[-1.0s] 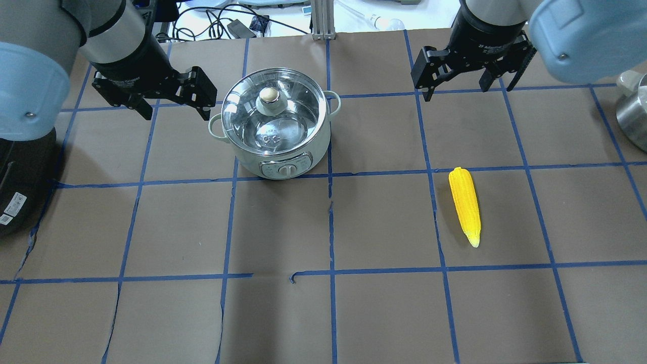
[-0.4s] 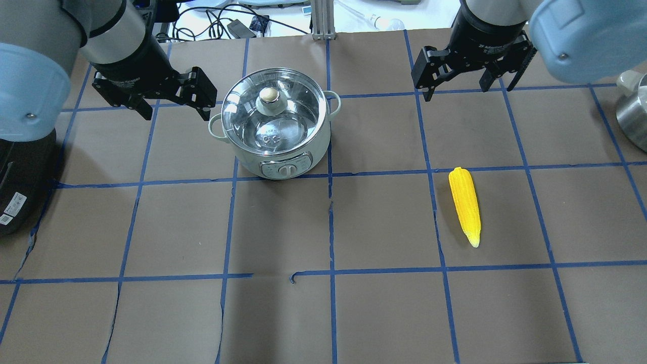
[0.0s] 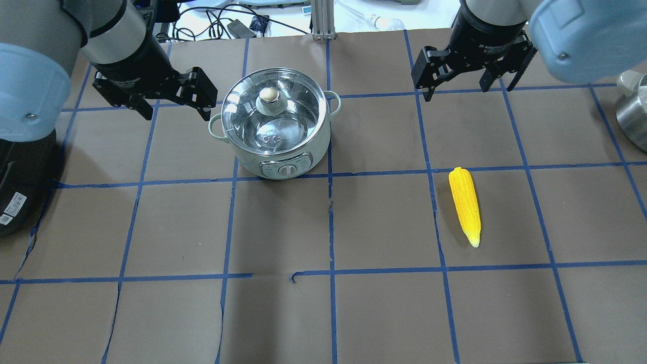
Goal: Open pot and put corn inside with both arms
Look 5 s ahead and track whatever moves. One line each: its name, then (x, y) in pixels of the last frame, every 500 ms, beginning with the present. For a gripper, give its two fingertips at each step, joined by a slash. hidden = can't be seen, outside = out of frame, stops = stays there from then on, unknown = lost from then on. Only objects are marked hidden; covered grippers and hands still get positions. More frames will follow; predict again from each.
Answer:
glass pot lid: (273, 110) (273, 110) (273, 110) (273, 110) (273, 110) (273, 110) (273, 110) (273, 110) (273, 110) (267, 105) (261, 98)
yellow corn cob: (465, 205) (465, 205) (465, 205) (465, 205) (465, 205) (465, 205) (465, 205) (465, 205) (465, 205) (462, 189) (459, 169)
robot's left gripper: (153, 116)/(206, 116) (154, 116)/(207, 116) (154, 117)/(207, 117) (154, 118)/(207, 118) (161, 120)/(212, 121) (179, 100)/(226, 99) (212, 92)/(254, 88) (241, 88)/(280, 85) (247, 96)/(285, 93) (254, 99)/(280, 97) (256, 93)/(277, 91)
robot's right gripper: (428, 96)/(481, 88) (429, 97)/(481, 88) (429, 96)/(481, 88) (428, 92)/(480, 85) (444, 114)/(493, 110) (443, 128)/(492, 128) (432, 155)/(473, 154) (440, 176)/(477, 173) (443, 189)/(479, 187) (450, 191)/(477, 190) (455, 169)/(472, 168)

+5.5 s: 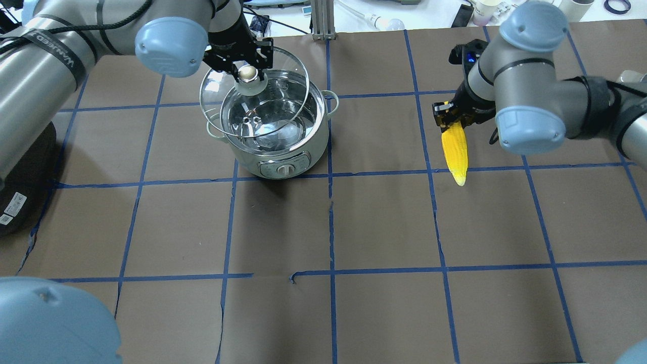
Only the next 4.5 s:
glass pot lid: (254, 91) (182, 91) (143, 113) (143, 142) (144, 170) (145, 177) stops
yellow corn cob: (455, 149) (385, 112) (300, 95) (291, 107) (282, 119) stops
robot's left gripper: (237, 79)/(257, 77) (167, 75)/(187, 75) (129, 99)/(148, 100) (127, 140)/(145, 143) (129, 166)/(146, 167) (124, 166)/(150, 168) (116, 144)/(149, 144) (115, 130)/(160, 121) (136, 137)/(189, 124) (139, 136)/(195, 128)
robot's right gripper: (442, 126)/(456, 126) (379, 91)/(393, 92) (299, 75)/(314, 78) (271, 82)/(284, 85) (260, 84)/(290, 91) (256, 83)/(294, 90) (283, 67)/(325, 70) (387, 71)/(436, 68) (423, 113)/(476, 104) (424, 118)/(476, 107)

